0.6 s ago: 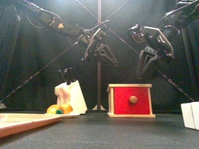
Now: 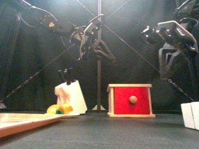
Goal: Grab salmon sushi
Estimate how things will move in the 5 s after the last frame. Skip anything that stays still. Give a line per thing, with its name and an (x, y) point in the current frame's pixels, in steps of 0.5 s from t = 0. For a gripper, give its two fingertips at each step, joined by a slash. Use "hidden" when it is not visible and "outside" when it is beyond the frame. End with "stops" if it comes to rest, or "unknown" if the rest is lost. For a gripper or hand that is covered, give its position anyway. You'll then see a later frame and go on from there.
left gripper: (113, 63)/(116, 60) (112, 63)/(115, 60) (111, 63)/(114, 60) (110, 63)/(113, 60) (110, 63)/(113, 60) (111, 64)/(113, 61) (111, 65)/(113, 62) (111, 65)/(113, 62) (111, 66)/(113, 63) stops
right gripper: (165, 80)/(161, 78) (175, 88)/(170, 85) (185, 96)/(179, 91) (195, 104)/(187, 98) (189, 108)/(183, 102) (190, 110)/(185, 104) (192, 109)/(187, 103) (193, 107)/(187, 101) (195, 106)/(189, 100) (198, 106)/(193, 101) (198, 106)/(193, 101)

